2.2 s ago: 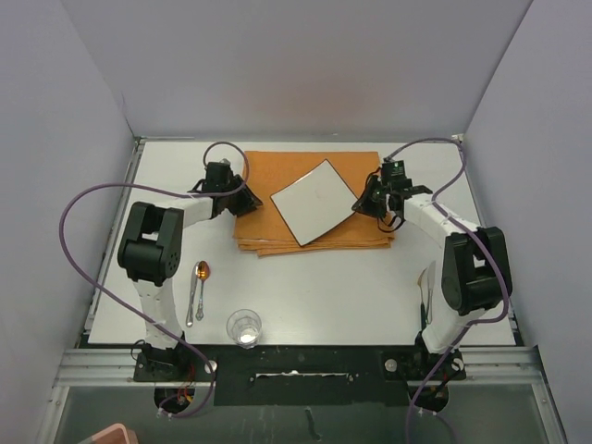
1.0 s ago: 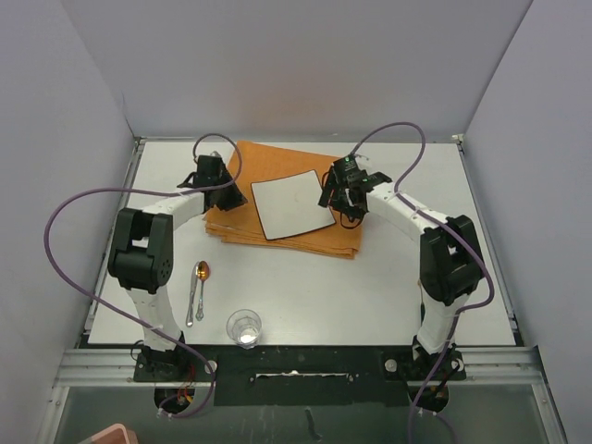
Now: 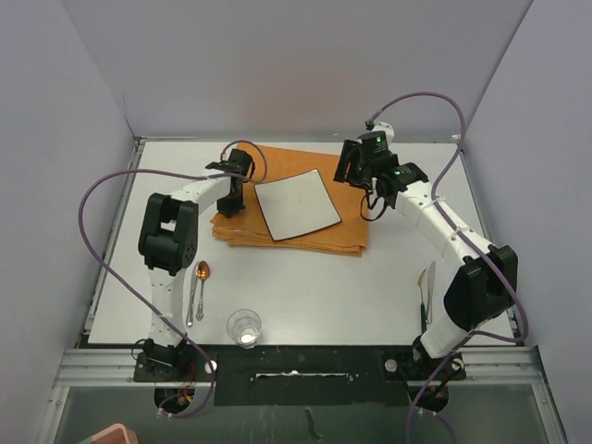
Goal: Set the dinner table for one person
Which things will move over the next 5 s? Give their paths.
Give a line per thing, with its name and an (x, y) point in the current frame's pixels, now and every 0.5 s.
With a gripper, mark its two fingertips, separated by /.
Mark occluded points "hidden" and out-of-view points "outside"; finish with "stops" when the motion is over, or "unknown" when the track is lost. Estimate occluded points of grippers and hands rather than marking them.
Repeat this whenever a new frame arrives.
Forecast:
orange cloth placemat: (296, 200) (306, 199) (311, 199) stops
white square plate: (297, 204) (307, 204) (311, 204) (308, 206) (303, 207) (305, 210) (316, 199) stops
robot's left gripper: (229, 217)/(231, 217) (241, 221)/(243, 221) (245, 223)/(247, 224) (246, 224)/(248, 224) (246, 224)/(248, 224) stops
robot's right gripper: (339, 173)/(361, 178) (354, 169)/(374, 174) (330, 188)/(346, 190) (339, 193)/(345, 194) (333, 199)/(334, 199) (335, 206)/(336, 207) (349, 192)/(351, 193) (351, 190)/(353, 191) (344, 195)/(346, 196) (345, 198)/(347, 200) (350, 194)/(353, 195)

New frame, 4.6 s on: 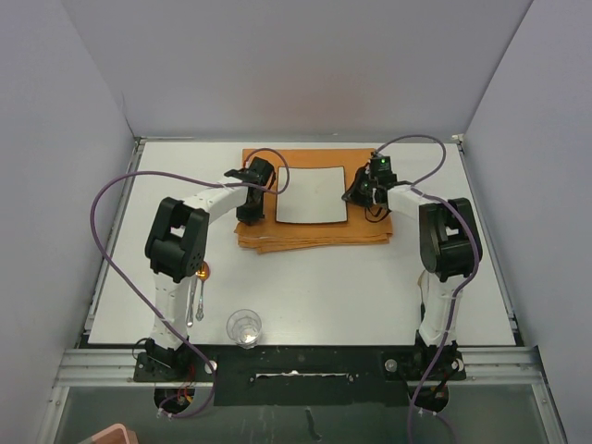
robot's left gripper: (250, 225)/(252, 225) (250, 225)/(252, 225) (247, 225)/(258, 225) (252, 193)/(254, 193) (244, 198)/(262, 200) (240, 194)/(259, 196) (236, 199)/(254, 201) (193, 232)/(195, 231) (186, 243)/(188, 242) (184, 245)/(186, 244) (180, 243)/(181, 242)
robot's right gripper: (346, 197)/(348, 198) (350, 195)/(353, 196) (345, 175)/(368, 181) (371, 165)/(373, 166) (372, 213)/(374, 213) (369, 225)/(371, 225) (372, 230)/(376, 230) (326, 224)/(335, 221) (297, 294)/(305, 282) (274, 306)/(281, 293) (260, 312)/(266, 300)

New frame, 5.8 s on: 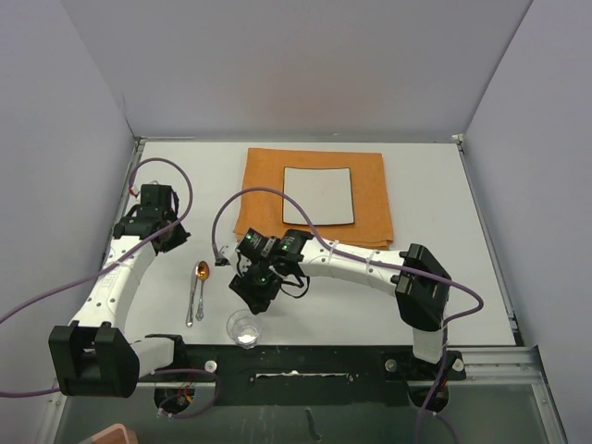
clear drinking glass: (244, 328) (249, 332) (251, 333) (277, 247) (310, 193) (343, 153) (374, 156) (371, 154) (363, 158) (358, 157) (364, 157)
robot's left gripper: (179, 242)/(181, 241) (179, 242)/(181, 241) (179, 241)/(181, 240) (181, 241)/(183, 240) (186, 240)/(188, 239) (202, 239)/(204, 238) (206, 240)/(208, 239) (220, 244)/(222, 243) stops
robot's right gripper: (254, 312)/(260, 301) (254, 314)/(256, 310) (255, 314)/(256, 312) (282, 244)/(283, 242) (347, 169)/(350, 169) (359, 148)/(362, 149) (392, 149)/(394, 150) (386, 147)/(388, 148) (375, 152)/(377, 153) (373, 152)/(375, 153) (380, 153)/(382, 154)

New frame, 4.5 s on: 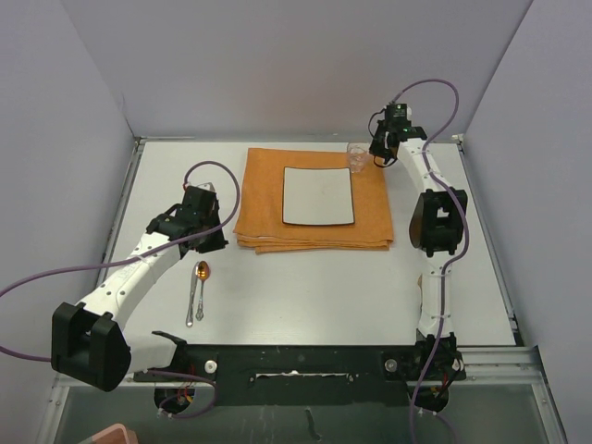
robot's left gripper: (222, 246)/(224, 245) (221, 246)/(223, 245) (223, 246)/(225, 246) (223, 248)/(225, 247) (224, 248)/(226, 247) (225, 250)/(227, 249) (203, 256)/(221, 253) (198, 280)/(218, 275) (196, 309)/(216, 300) (197, 297)/(215, 289) (172, 258)/(195, 258)
robot's right gripper: (373, 152)/(375, 153) (380, 153)/(382, 154) (381, 153)/(383, 153) (381, 150)/(383, 150) (372, 157)/(387, 162) (381, 121)/(394, 125) (320, 218)/(321, 218) (348, 210)/(351, 209) (350, 214)/(353, 213) (361, 229)/(364, 227) (368, 237)/(371, 236)

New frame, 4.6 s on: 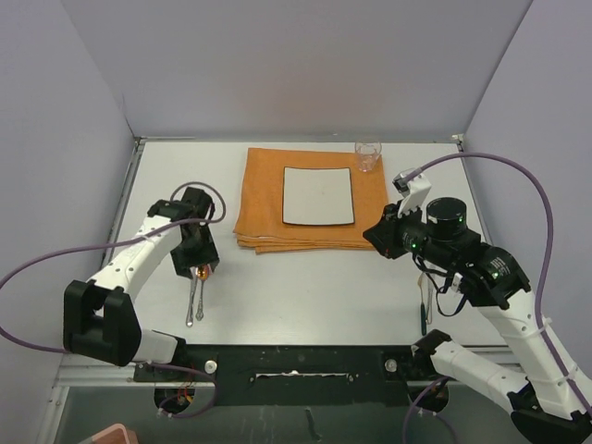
robot's left gripper: (192, 277)/(211, 271) (170, 265)/(192, 264) (186, 285)/(209, 282) (187, 282)/(206, 274) (156, 288)/(174, 275) (121, 279)/(139, 262) (109, 284)/(128, 267) (94, 278)/(114, 261) (101, 273)/(121, 258) (98, 267)/(118, 255) (104, 259)/(124, 247)
robot's right gripper: (364, 232)/(367, 231) (367, 236)/(371, 235) (367, 231)/(370, 230) (360, 229)/(364, 227) (301, 254)/(313, 248) (215, 291)/(233, 278) (197, 298)/(217, 289) (186, 306)/(205, 299) (187, 300)/(205, 296) (216, 294)/(218, 294) (232, 287)/(234, 287)

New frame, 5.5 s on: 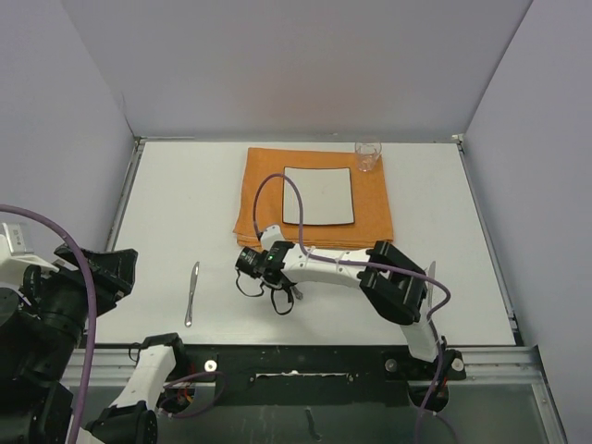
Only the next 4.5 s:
spoon with copper bowl: (280, 278) (282, 278) (286, 276) (286, 277) (294, 272) (327, 234) (352, 203) stops
robot's left gripper: (114, 257)/(133, 245) (118, 257)/(137, 245) (118, 257)/(137, 244) (114, 257)/(133, 244) (112, 256)/(131, 242) (83, 209)/(98, 190) (83, 178)/(91, 162) (285, 167)/(308, 174) (159, 177)/(187, 165) (163, 187)/(190, 176)
robot's right gripper: (290, 278)/(292, 278) (289, 281)/(304, 273) (286, 276)/(298, 267) (281, 270)/(283, 269) (290, 259)/(292, 257) (349, 176)/(351, 175) (364, 195)/(366, 195) (350, 204)/(369, 202) (361, 194)/(379, 200) (349, 192)/(364, 200)

